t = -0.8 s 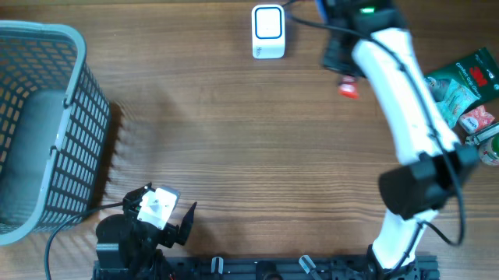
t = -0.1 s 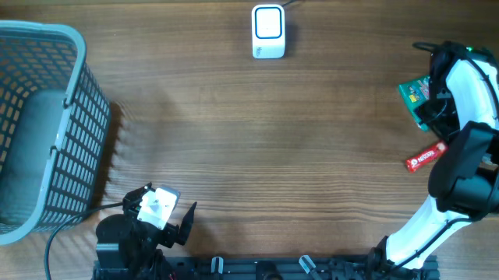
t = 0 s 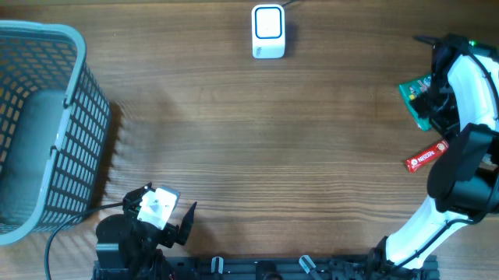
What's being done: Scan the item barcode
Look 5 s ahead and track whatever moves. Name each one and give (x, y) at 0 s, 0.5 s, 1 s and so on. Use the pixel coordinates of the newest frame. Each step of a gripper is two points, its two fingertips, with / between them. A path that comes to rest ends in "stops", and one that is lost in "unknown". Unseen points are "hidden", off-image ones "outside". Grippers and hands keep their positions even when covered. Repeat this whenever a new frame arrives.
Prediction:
robot's left gripper: (155, 186)/(193, 204) (155, 186)/(193, 204) (155, 186)/(193, 204) (155, 186)/(193, 204) (155, 186)/(193, 204) (155, 186)/(193, 204) (155, 186)/(193, 204) (155, 186)/(193, 204) (155, 186)/(193, 204) (155, 186)/(193, 204) (161, 168)/(199, 190)
robot's right gripper: (425, 118)/(452, 144) (425, 97)/(462, 136) (441, 145)/(478, 184) (434, 161)/outside (384, 160)/(450, 135) (363, 150)/(415, 132) (358, 142)/(403, 131) (358, 144)/(399, 140) stops

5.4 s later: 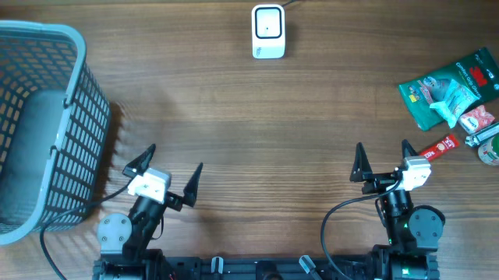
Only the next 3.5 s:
robot's left gripper: (158, 147)/(198, 164) (142, 147)/(184, 154) (129, 150)/(170, 148) stops

